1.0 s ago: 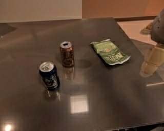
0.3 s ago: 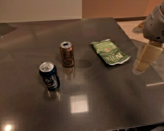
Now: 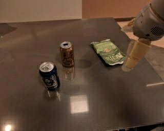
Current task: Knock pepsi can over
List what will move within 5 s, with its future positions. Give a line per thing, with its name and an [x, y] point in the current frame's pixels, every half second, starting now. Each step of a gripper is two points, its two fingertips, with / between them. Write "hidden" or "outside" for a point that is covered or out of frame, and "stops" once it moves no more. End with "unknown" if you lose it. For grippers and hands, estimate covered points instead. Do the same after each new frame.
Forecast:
blue Pepsi can: [49, 76] [49, 76] [49, 76] [49, 76] [49, 76] [49, 76] [49, 76] [49, 76] [49, 77] [56, 73] [71, 66]
robot gripper: [126, 70]/[122, 30] [107, 72]/[105, 31] [88, 80]/[87, 35] [72, 94]/[72, 47] [58, 105]/[59, 57] [51, 103]/[56, 58] [48, 99]/[54, 57] [46, 94]/[52, 59] [45, 83]/[49, 64] [53, 75]/[55, 59] [71, 69]/[68, 53]

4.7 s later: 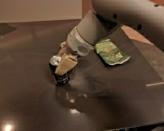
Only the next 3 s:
blue Pepsi can: [59, 71] [77, 64] [91, 63] [100, 66] [102, 70] [99, 74] [86, 77]
robot gripper: [57, 73]/[58, 57] [78, 67]/[74, 51] [93, 67]/[85, 51] [102, 71]/[91, 56] [104, 76]/[93, 61] [106, 81]/[91, 60] [112, 86]/[84, 51]

